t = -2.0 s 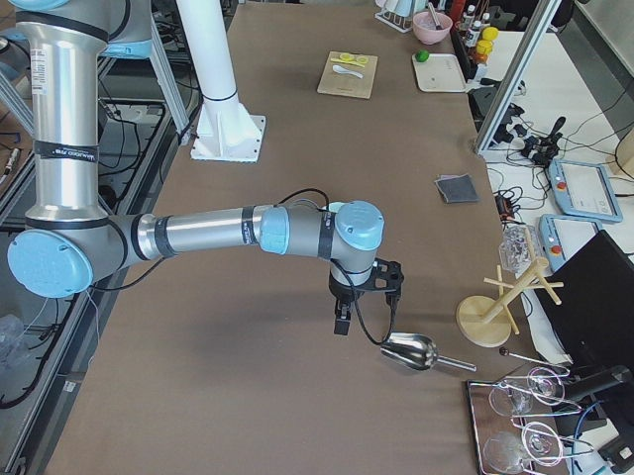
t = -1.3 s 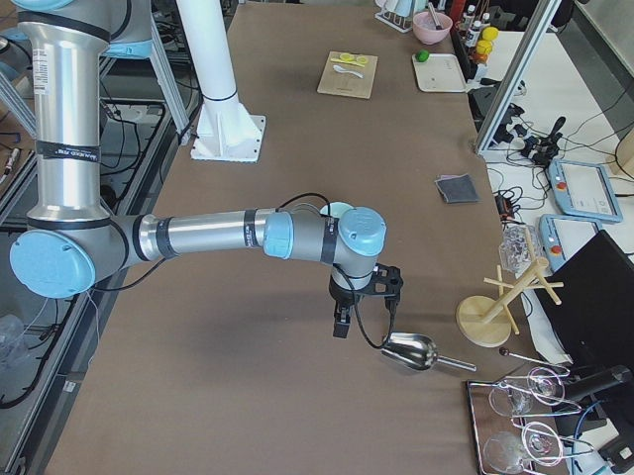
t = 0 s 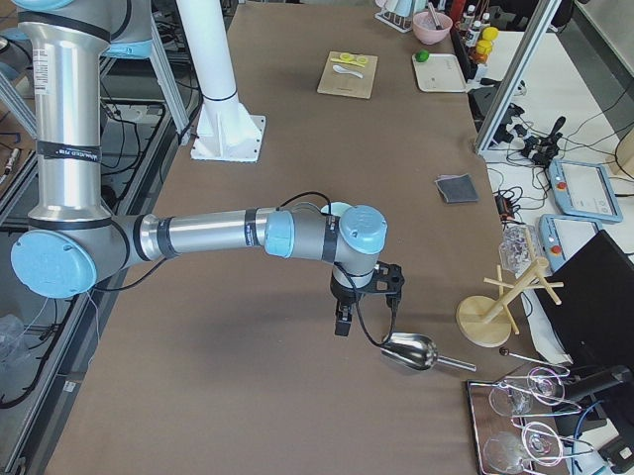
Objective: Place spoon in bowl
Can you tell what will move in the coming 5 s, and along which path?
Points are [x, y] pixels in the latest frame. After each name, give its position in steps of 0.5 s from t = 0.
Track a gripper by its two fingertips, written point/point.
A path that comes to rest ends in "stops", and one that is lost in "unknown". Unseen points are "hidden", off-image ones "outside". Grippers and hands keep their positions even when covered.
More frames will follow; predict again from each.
light green bowl: [338, 221] [338, 221] [338, 221] [338, 221] [338, 221] [338, 221] [338, 221] [341, 197] [345, 169] [348, 145] [348, 133]
robot's left gripper: outside outside outside outside/[375, 5] [383, 0]/[379, 9] [382, 2]/[378, 11] stops
robot's right gripper: [344, 296]/[340, 330] [344, 295]/[341, 329] [355, 278]/[356, 311] [361, 244]/[373, 272] [359, 215]/[370, 239] [348, 216]/[355, 240] [340, 224]/[347, 246] [344, 231]/[345, 234] [355, 193]/[355, 194] [358, 151]/[358, 152] [350, 144]/[350, 145]

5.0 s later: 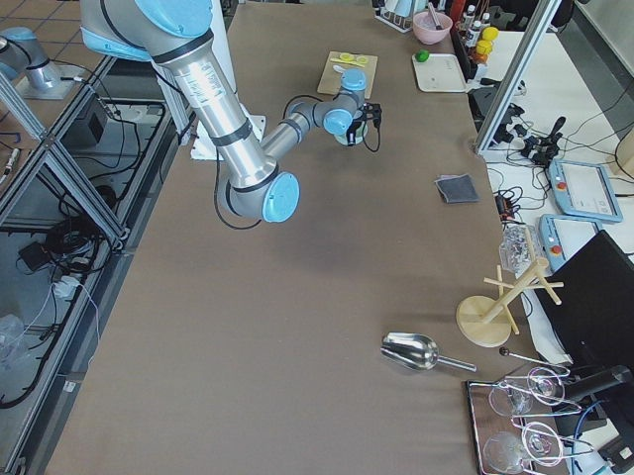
white spoon: [346, 71] [346, 71] [346, 71] [346, 71] [346, 71] [346, 71] [347, 72] [350, 73] [352, 77] [352, 101] [354, 118]
robot's left gripper: [382, 6]/[378, 15] [384, 10]/[379, 18] [382, 22]/[377, 30] [368, 47]/[362, 55] [357, 64]/[350, 72] [353, 67]/[347, 75] [350, 71]/[348, 75] [349, 72]/[349, 72] [357, 80]/[356, 80] [360, 107]/[359, 107] [362, 124]/[362, 125]
robot's right gripper: [349, 144]/[349, 145] [349, 143]/[349, 145] [365, 131]/[365, 148] [379, 148]/[384, 168] [386, 162]/[391, 184] [389, 168]/[393, 191] [390, 169]/[394, 192] [391, 171]/[394, 194] [391, 184]/[395, 207] [384, 223]/[392, 247] [382, 241]/[391, 267]

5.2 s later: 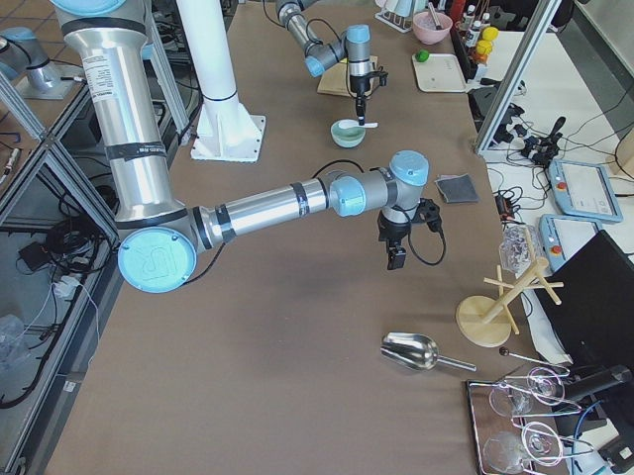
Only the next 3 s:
robot's left gripper: [358, 126]/[358, 127] [359, 113]/[357, 118] [389, 61]/[384, 70] [396, 6]/[393, 16] outside outside outside
robot's right gripper: [383, 242]/[391, 268] [383, 244]/[391, 270] [376, 254]/[384, 282] [367, 272]/[373, 302] [360, 289]/[363, 321] [356, 295]/[358, 328] [356, 296]/[358, 329]

